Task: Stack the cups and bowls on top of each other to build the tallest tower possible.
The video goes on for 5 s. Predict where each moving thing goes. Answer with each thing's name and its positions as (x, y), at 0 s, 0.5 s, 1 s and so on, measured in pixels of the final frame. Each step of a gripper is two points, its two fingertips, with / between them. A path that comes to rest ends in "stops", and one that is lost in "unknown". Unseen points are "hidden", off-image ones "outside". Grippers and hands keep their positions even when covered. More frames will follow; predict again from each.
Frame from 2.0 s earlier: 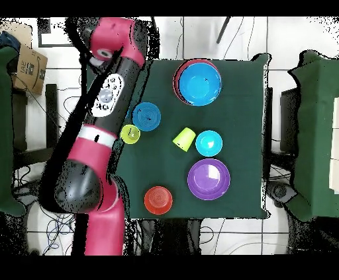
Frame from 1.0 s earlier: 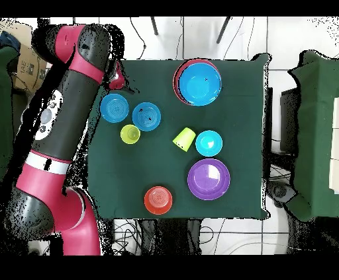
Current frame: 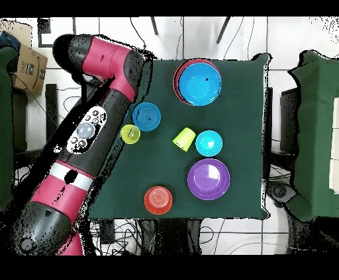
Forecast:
gripper: (123, 81)/(128, 91) (123, 86)/(130, 94) (131, 92)/(139, 98) (133, 97)/(141, 102) (128, 99)/(137, 104) (119, 99)/(127, 104) (115, 94)/(124, 99) (121, 94)/(130, 99) (126, 98)/(135, 102) (128, 99)/(137, 103) (124, 97)/(133, 100)

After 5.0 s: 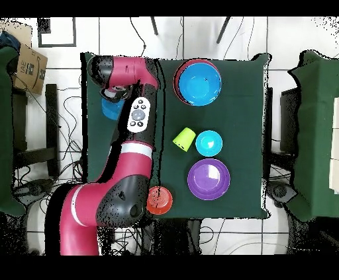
small blue ribbed bowl: (115, 106) (113, 117) (110, 124) (110, 124) (110, 124) (110, 124) hidden hidden hidden hidden hidden
small blue ribbed bowl: hidden (154, 104) (165, 101) stops
gripper: (125, 97)/(133, 100) (121, 96)/(130, 98) (119, 99)/(128, 102) (114, 102)/(123, 105) (111, 96)/(120, 99) (111, 93)/(121, 96) (114, 98)/(123, 101) (119, 104)/(126, 110) (125, 109)/(131, 115) (126, 110)/(132, 116) (132, 102)/(138, 109)

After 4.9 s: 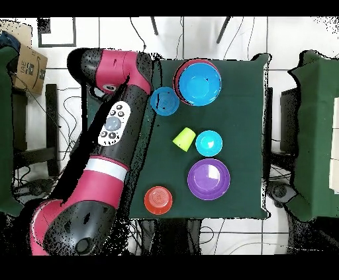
gripper: (129, 103)/(136, 110) (140, 102)/(146, 109) (149, 109)/(154, 116) (151, 112)/(156, 120) (148, 105)/(153, 113) (140, 96)/(147, 104) (137, 85)/(147, 90) (140, 78)/(151, 80) (145, 70)/(157, 73) (143, 66)/(156, 69) (139, 59)/(154, 61)

